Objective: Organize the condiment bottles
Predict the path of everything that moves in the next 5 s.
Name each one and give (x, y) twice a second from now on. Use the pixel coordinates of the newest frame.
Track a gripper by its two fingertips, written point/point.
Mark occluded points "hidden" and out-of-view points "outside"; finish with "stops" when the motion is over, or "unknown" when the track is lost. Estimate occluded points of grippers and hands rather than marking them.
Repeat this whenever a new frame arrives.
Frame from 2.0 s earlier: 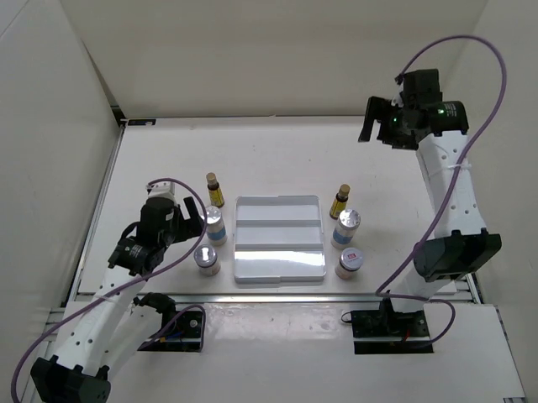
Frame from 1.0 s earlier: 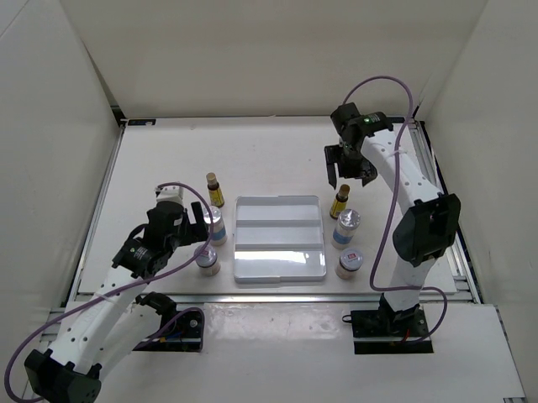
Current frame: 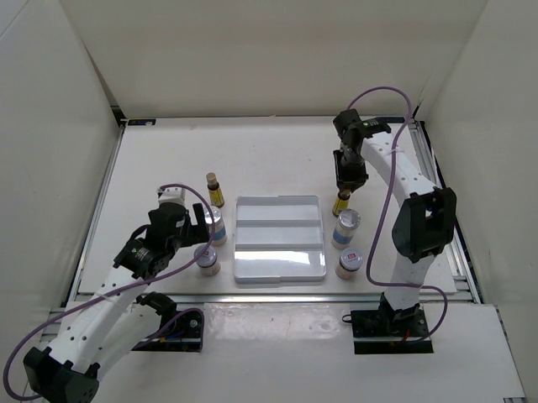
small yellow-label bottle: (341, 201) (319, 199) (310, 204) (309, 201) stops
robot's left gripper: (178, 230)/(206, 226) (180, 230)/(208, 227) (180, 230)/(209, 227) (180, 230)/(209, 227) (180, 230)/(208, 227) (177, 221)/(206, 219) (199, 178)/(228, 177) (207, 175)/(233, 172) (203, 175)/(229, 172) (201, 176)/(226, 173) (203, 179)/(221, 176)
robot's right gripper: (342, 191)/(351, 191) (323, 170)/(333, 169) (310, 196)/(319, 194) (307, 192)/(316, 190) (307, 192)/(315, 190) (297, 196)/(326, 191) (301, 158)/(333, 155) (311, 160)/(343, 156) (314, 160)/(344, 158) (313, 160)/(343, 159) (318, 160)/(348, 161)

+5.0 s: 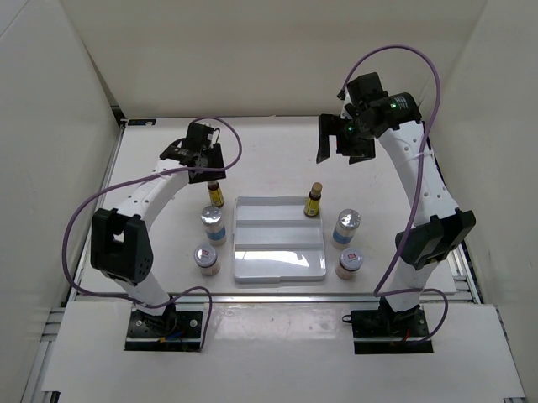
small yellow-label bottle: (215, 191) (216, 191) (237, 193) (252, 196) (249, 202) stops
blue-label shaker with silver lid: (346, 229) (346, 229) (346, 229) (346, 229) (346, 229) (346, 229) (346, 229) (346, 229) (339, 204) (319, 204) (314, 222)
robot's left gripper: (203, 179)/(221, 176) (207, 179)/(217, 177) (221, 145)/(231, 145) (246, 182)/(256, 183) (243, 190)/(253, 191) (233, 182)/(260, 184) (214, 153)/(243, 153) (199, 168)/(227, 166) (188, 178)/(217, 175) (184, 180)/(213, 177) (180, 183)/(209, 180)
robot's right gripper: (319, 160)/(349, 161) (326, 161)/(356, 163) (325, 169)/(354, 172) (326, 169)/(356, 173) (331, 170)/(360, 174) (334, 186)/(364, 188) (338, 218)/(368, 219) (337, 223)/(364, 224) (336, 210)/(356, 208) (312, 208)/(331, 203) (307, 219)/(325, 213)

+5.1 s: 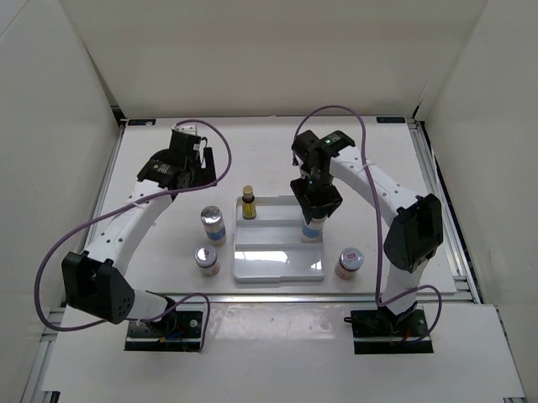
blue-label shaker with silver lid: (214, 226) (214, 226) (214, 226) (214, 226) (214, 226) (213, 212) (226, 206) (240, 217) (245, 226) stops
robot's left gripper: (179, 182)/(208, 179) (177, 183)/(207, 180) (181, 200)/(210, 197) (196, 216)/(224, 214) (202, 219)/(222, 218) (196, 192)/(217, 191) (214, 199)/(235, 199) (230, 208)/(251, 209) (235, 218)/(255, 220) (232, 210)/(261, 213) (219, 190)/(249, 191)
robot's right gripper: (308, 222)/(326, 216) (308, 229)/(333, 219) (297, 192)/(327, 184) (299, 191)/(329, 184) (300, 195)/(330, 187) (306, 199)/(337, 191) (311, 201)/(341, 193) (318, 204)/(349, 198) (323, 205)/(354, 200) (327, 214)/(358, 211) (329, 231)/(360, 232)

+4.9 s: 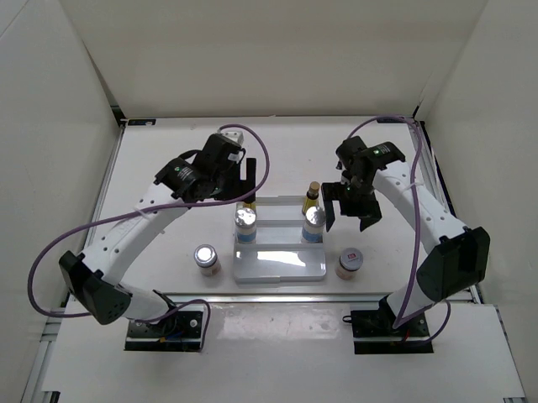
short spice jar: (349, 263) (349, 263) (349, 263) (352, 253) (341, 259) (323, 262) (308, 259) (303, 257) stops
robot's left gripper: (223, 192)/(253, 194) (199, 195)/(230, 195) (188, 199)/(219, 198) (177, 214)/(208, 210) (173, 227)/(204, 224) (159, 234)/(190, 229) (161, 233)/(192, 228) (163, 232)/(194, 228) (185, 240)/(215, 237) (193, 252)/(221, 247) (195, 254)/(216, 250)
robot's right gripper: (328, 229)/(359, 229) (337, 253)/(369, 257) (339, 265)/(369, 274) (342, 258)/(362, 265) (331, 260)/(352, 263) (314, 273)/(335, 270) (298, 270)/(318, 267) (289, 252)/(320, 247) (313, 241)/(346, 237) (322, 243)/(354, 238) (325, 243)/(358, 238)

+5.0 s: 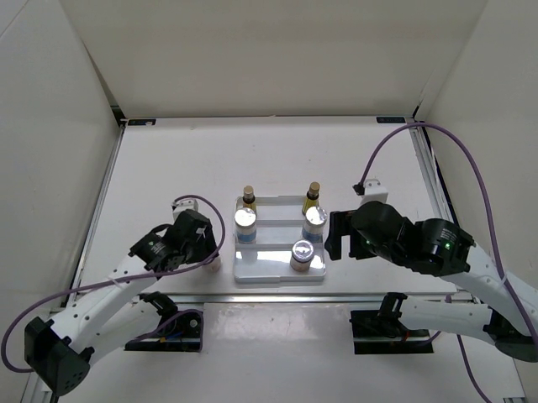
short spice jar: (208, 257) (222, 249) (244, 259) stops
robot's left gripper: (195, 253)/(216, 248) (212, 243)/(233, 240) (234, 249)/(256, 250) (237, 251)/(263, 253) (240, 223)/(269, 229) (167, 204)/(202, 206) (157, 217)/(190, 217) stops
robot's right gripper: (326, 243)/(359, 238) (328, 243)/(361, 239) (332, 244)/(365, 241) (334, 247)/(367, 243) (346, 242)/(380, 240) (362, 232)/(398, 231) (362, 237)/(398, 233) stops

